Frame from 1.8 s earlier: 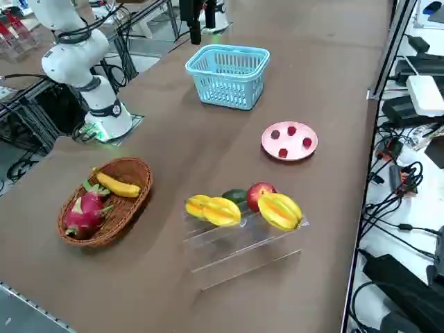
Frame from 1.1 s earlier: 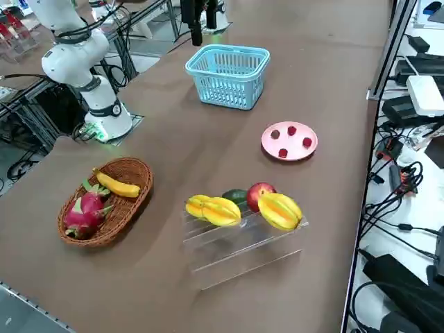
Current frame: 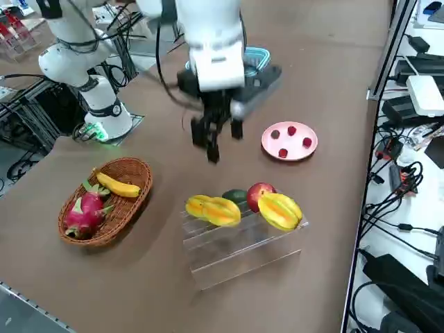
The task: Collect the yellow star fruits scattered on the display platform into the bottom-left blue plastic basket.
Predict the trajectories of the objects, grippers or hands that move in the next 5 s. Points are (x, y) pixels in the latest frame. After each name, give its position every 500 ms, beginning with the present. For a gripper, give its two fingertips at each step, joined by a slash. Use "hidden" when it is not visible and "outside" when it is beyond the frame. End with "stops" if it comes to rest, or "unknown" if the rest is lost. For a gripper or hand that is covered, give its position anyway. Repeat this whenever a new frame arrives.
large yellow star fruit: (280, 212) (280, 212) (280, 212) (280, 212) (280, 212) (280, 212) (280, 212) (281, 212) (279, 214) (276, 218) (265, 155)
gripper: (213, 163)/(237, 141) (219, 213)/(243, 187) (230, 225)/(253, 198) (244, 213)/(266, 186) (255, 205)/(277, 178) (258, 214)/(280, 186) (259, 217)/(281, 189) (262, 218)/(281, 194) (268, 215)/(275, 206) (267, 213)/(272, 207) (254, 177)/(259, 172)

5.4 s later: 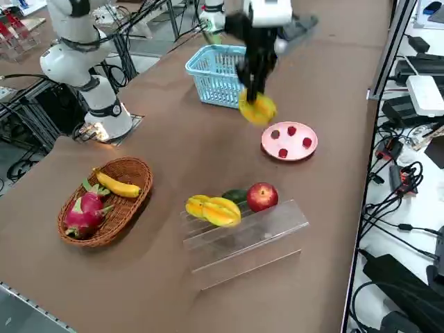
large yellow star fruit: (257, 108) (248, 70) (236, 59) (221, 75) (212, 86) stops
gripper: (253, 102)/(257, 98) (247, 55)/(251, 52) (233, 45)/(236, 42) (220, 57)/(227, 53) (219, 54)/(237, 45) (212, 82)/(234, 70) (186, 147)/(208, 127) (173, 212)/(194, 187) (189, 224)/(208, 197) (199, 226)/(217, 200) (205, 227)/(223, 200)

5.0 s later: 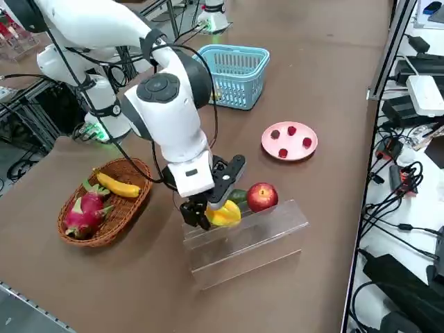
medium yellow star fruit: (221, 212) (222, 212) (222, 201) (222, 154) (223, 111) (225, 80) (227, 49) (228, 64) (229, 79) (230, 94) (230, 94)
gripper: (205, 227)/(223, 200) (214, 220)/(224, 204) (220, 213)/(224, 206) (222, 175)/(226, 170) (227, 100)/(231, 98) (232, 54)/(236, 52) (228, 46)/(231, 46) (221, 53)/(230, 51) (221, 52)/(242, 47) (212, 90)/(234, 81) (198, 155)/(218, 138)

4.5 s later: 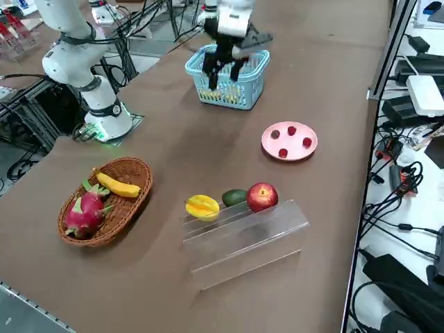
small yellow star fruit: (202, 207) (202, 207) (202, 207) (202, 207) (202, 207) (202, 207) (203, 207) (201, 197) (199, 186) (201, 164) (215, 111)
gripper: (212, 90)/(234, 81) (198, 155)/(218, 138) (179, 203)/(198, 182) (177, 212)/(195, 190) (182, 213)/(200, 191) (184, 216)/(203, 194) (190, 213)/(205, 195) (196, 209)/(202, 201) (198, 202)/(201, 197) (192, 156)/(196, 151) (212, 72)/(217, 69)

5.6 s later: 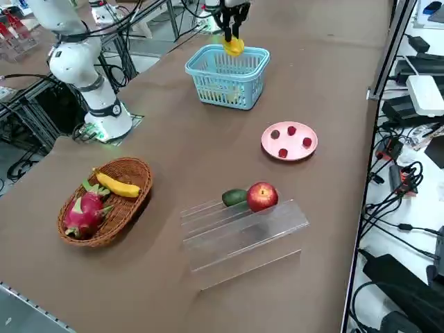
small yellow star fruit: (233, 45) (232, 65) (230, 85) stops
gripper: (230, 41)/(234, 39) (220, 54)/(230, 51) (214, 45)/(235, 39) (211, 33)/(234, 22) (191, 44)/(212, 33) (184, 45)/(202, 32) (191, 43)/(209, 30) (199, 38)/(215, 25) (193, 40)/(210, 27) (191, 42)/(208, 29) (197, 38)/(213, 25)

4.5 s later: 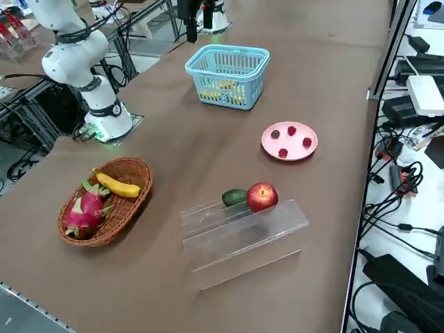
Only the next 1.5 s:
gripper: (191, 42)/(208, 29) (197, 38)/(213, 25) (199, 37)/(215, 24) (202, 36)/(216, 23)

